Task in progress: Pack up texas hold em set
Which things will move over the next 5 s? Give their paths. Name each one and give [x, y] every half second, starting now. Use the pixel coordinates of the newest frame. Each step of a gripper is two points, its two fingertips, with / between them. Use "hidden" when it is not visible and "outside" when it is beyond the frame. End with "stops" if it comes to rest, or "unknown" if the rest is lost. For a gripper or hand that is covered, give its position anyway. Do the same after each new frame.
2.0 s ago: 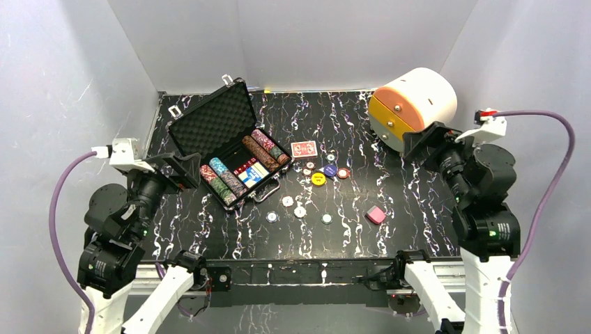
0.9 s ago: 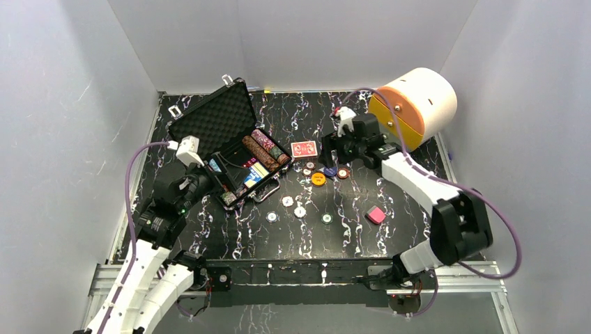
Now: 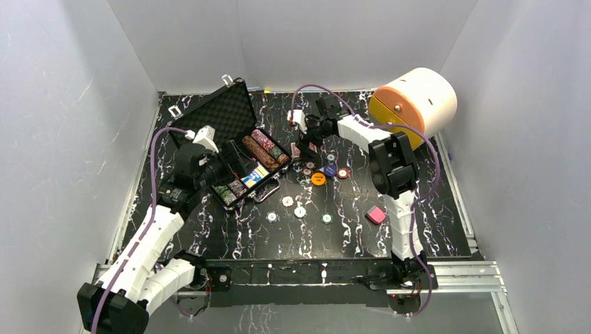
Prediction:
red playing card deck: [304, 149] [306, 146] [308, 144] [305, 142] [287, 185] [278, 191] [272, 190] [255, 174] [239, 158] stops
robot's left gripper: [237, 169]/[257, 164] [237, 169]/[257, 163] [239, 170]/[258, 163] [253, 176]/[269, 165] [263, 190]/[273, 179] [268, 193]/[272, 188] [269, 190]/[270, 189] [246, 171]/[247, 170] [236, 155]/[238, 153] stops
robot's right gripper: [299, 157]/[302, 137] [301, 161]/[302, 146] [303, 158]/[305, 143] [299, 157]/[300, 139] [284, 197]/[281, 178] [275, 202]/[271, 184] [272, 204]/[266, 180] [273, 169]/[286, 148] [292, 192]/[306, 181] [292, 197]/[305, 184] [291, 201]/[302, 188]

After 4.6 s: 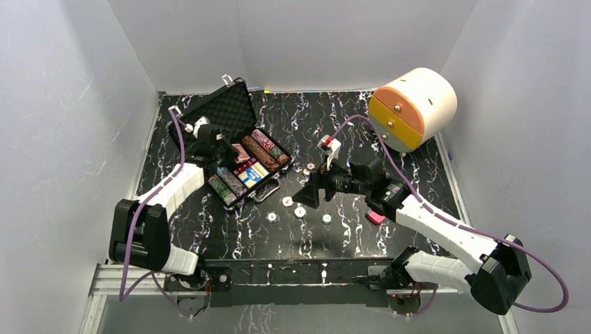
robot's left gripper: [236, 152]/[238, 151] [235, 151]/[237, 149] [233, 155]/[240, 150] [224, 156]/[236, 146] [226, 154]/[229, 151] [216, 155]/[230, 146] [220, 157]/[228, 151] [227, 160]/[228, 159] [226, 157]/[230, 154] [224, 151]/[243, 143] [228, 162]/[247, 158]
robot's right gripper: [292, 197]/[305, 184] [291, 201]/[302, 188] [291, 202]/[302, 189] [291, 202]/[302, 189] [291, 202]/[302, 188] [292, 202]/[303, 188] [292, 201]/[303, 188] [292, 200]/[305, 186] [298, 188]/[317, 179] [320, 182]/[346, 180] [354, 190]/[379, 200]

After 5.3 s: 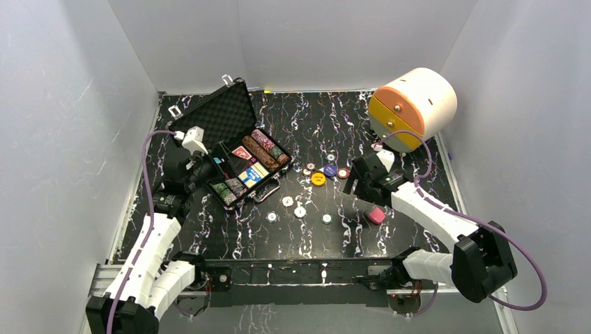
yellow big blind button: [319, 179] [319, 179] [319, 179] [317, 181] [316, 187] [314, 191] stops
robot's left gripper: [229, 165]/[248, 162] [231, 168]/[250, 164] [230, 168]/[248, 163] [237, 172]/[254, 167] [248, 181]/[263, 175] [247, 182]/[263, 176] [246, 182]/[261, 176] [244, 183]/[260, 177] [244, 185]/[260, 178] [258, 188]/[272, 183] [225, 167]/[243, 158]
robot's right gripper: [348, 190]/[371, 198] [317, 187]/[337, 188] [312, 180]/[329, 179] [307, 183]/[321, 183] [305, 190]/[323, 191] [306, 195]/[326, 194] [303, 194]/[322, 198] [304, 190]/[319, 191] [301, 193]/[315, 195] [292, 194]/[303, 202] [266, 162]/[279, 166]

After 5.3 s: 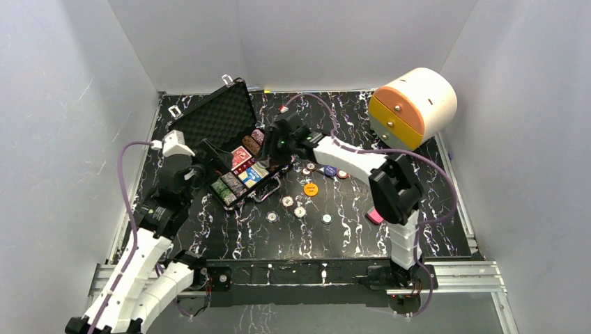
robot's left gripper: [212, 165]/[232, 154] [191, 169]/[213, 155] [188, 171]/[212, 156] [187, 167]/[213, 154] [186, 160]/[213, 149] [194, 160]/[219, 149] [207, 169]/[230, 158] [209, 169]/[232, 159] [202, 165]/[227, 155] [185, 156]/[211, 145] [170, 149]/[197, 136]
robot's right gripper: [256, 159]/[268, 162] [235, 155]/[248, 153] [231, 155]/[244, 152] [225, 154]/[243, 149] [257, 127]/[278, 126] [296, 177]/[319, 174] [303, 193]/[320, 189] [305, 189]/[318, 186] [301, 180]/[314, 178] [266, 168]/[279, 164] [234, 163]/[246, 158]

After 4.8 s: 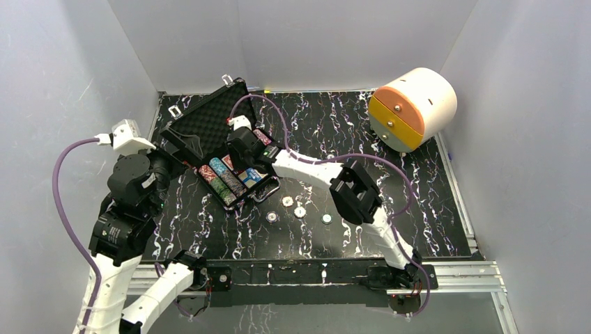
blue small blind button: hidden hidden hidden [331, 171] [331, 171] [331, 171] [335, 171] [341, 173] stops
robot's left gripper: [170, 149]/[198, 136] [172, 152]/[200, 139] [171, 151]/[199, 138] [183, 153]/[210, 142] [199, 157]/[224, 147] [201, 158]/[227, 148] [202, 159]/[227, 149] [202, 160]/[227, 150] [202, 161]/[227, 150] [201, 160]/[226, 150] [190, 156]/[216, 146]
robot's right gripper: [234, 162]/[246, 157] [232, 159]/[243, 154] [228, 153]/[240, 148] [283, 136]/[303, 136] [317, 165]/[332, 164] [319, 165]/[323, 165] [315, 166]/[327, 166] [316, 168]/[336, 167] [316, 169]/[336, 168] [317, 169]/[334, 168] [298, 166]/[315, 163]

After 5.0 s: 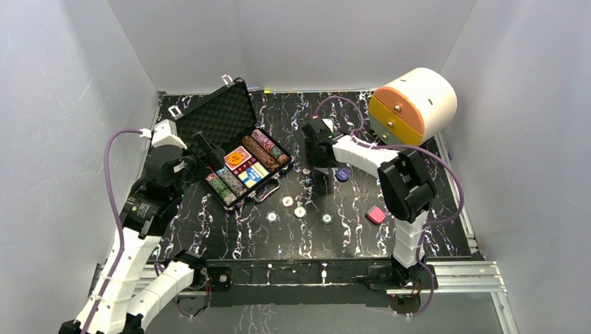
clear triangular marker: [323, 170] hidden hidden hidden [251, 174] stops
robot's left gripper: [197, 160]/[223, 150] [173, 148]/[201, 137] [175, 150]/[203, 140] [177, 152]/[205, 141] [179, 153]/[207, 142] [185, 155]/[212, 145] [192, 157]/[219, 147] [193, 156]/[219, 146] [194, 156]/[220, 146] [189, 154]/[216, 143] [184, 153]/[211, 141]
robot's right gripper: [311, 167]/[329, 166] [250, 167]/[266, 159] [244, 175]/[257, 164] [245, 182]/[255, 169] [243, 180]/[258, 164] [290, 151]/[312, 145] [332, 173]/[355, 173] [335, 174]/[352, 173] [335, 171]/[349, 170] [286, 159]/[300, 156] [247, 176]/[259, 169]

